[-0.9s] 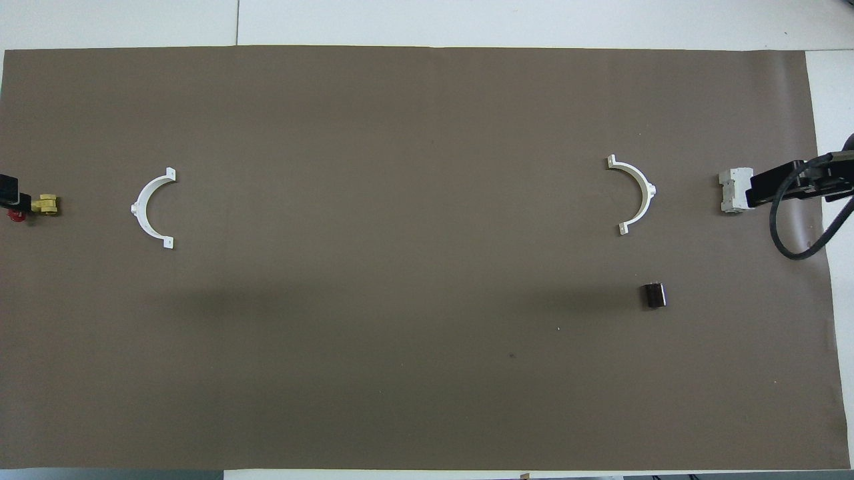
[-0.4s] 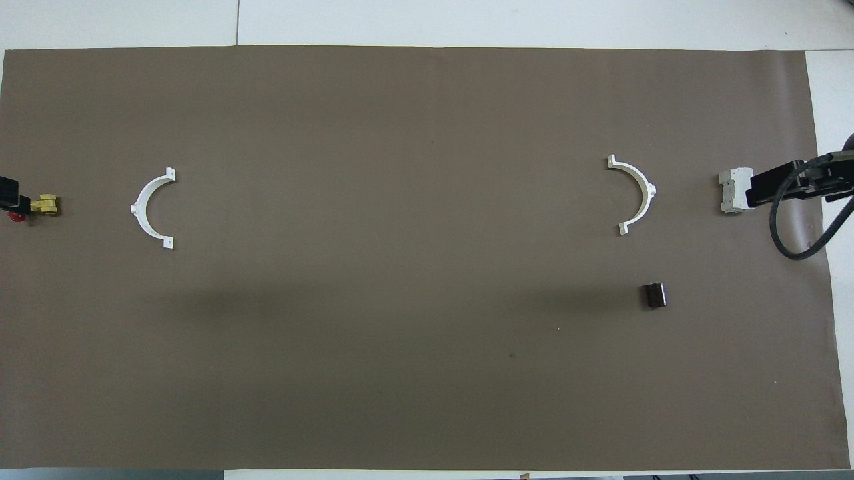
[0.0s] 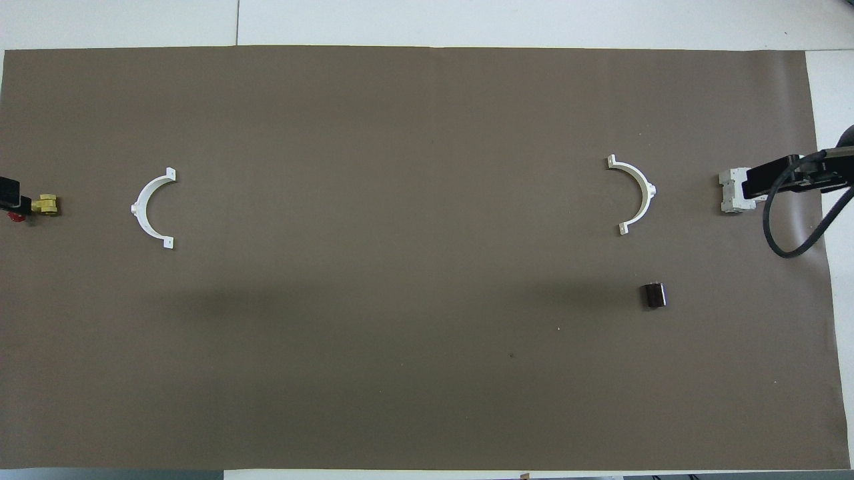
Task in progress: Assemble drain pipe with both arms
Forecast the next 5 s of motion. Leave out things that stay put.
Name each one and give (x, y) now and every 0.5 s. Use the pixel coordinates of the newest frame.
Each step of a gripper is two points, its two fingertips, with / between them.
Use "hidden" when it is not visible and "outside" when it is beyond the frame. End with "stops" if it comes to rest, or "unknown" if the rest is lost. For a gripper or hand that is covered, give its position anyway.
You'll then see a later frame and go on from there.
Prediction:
white half-ring pipe clamp: (153, 208) (153, 208) (153, 208) (153, 208) (153, 208) (154, 208) (174, 198) (207, 182) (299, 193) (360, 201) (372, 209)
white half-ring pipe clamp: (632, 195) (632, 195) (632, 195) (632, 195) (586, 181) (514, 175) (460, 193) (419, 218) stops
robot's left gripper: (20, 207)/outside (26, 208)/outside (77, 197)/(14, 205) (138, 195)/(87, 200) (159, 196)/(112, 201) (150, 199)/(135, 200) (140, 195)/(129, 196) (191, 178)/(180, 178) (289, 188)/(279, 187) (347, 194)/(337, 194) (361, 202)/(351, 201)
robot's right gripper: (811, 176)/(740, 183) (711, 163)/(658, 170) (667, 181)/(627, 186) (658, 186)/(635, 190) (640, 179)/(631, 181) (490, 181)/(479, 181) (446, 203)/(436, 204) (440, 212)/(426, 214) (507, 177)/(458, 180) (704, 170)/(639, 172) (789, 214)/(715, 215)

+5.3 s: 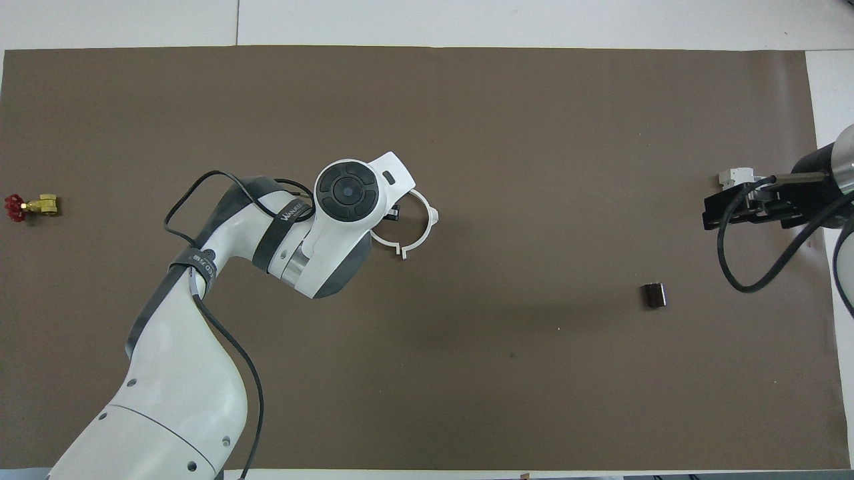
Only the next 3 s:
robot's left gripper: (366, 208)/(357, 207) (370, 211)/(360, 210) (373, 212)/(356, 210) (370, 196)/(322, 192) (289, 178)/(237, 182) (180, 186)/(122, 191) (81, 192)/(14, 197)
robot's right gripper: (782, 219)/(709, 221) (784, 216)/(711, 218) (811, 217)/(737, 215) (820, 217)/(747, 215) (822, 216)/(748, 215) (828, 212)/(753, 213) (832, 210)/(756, 211)

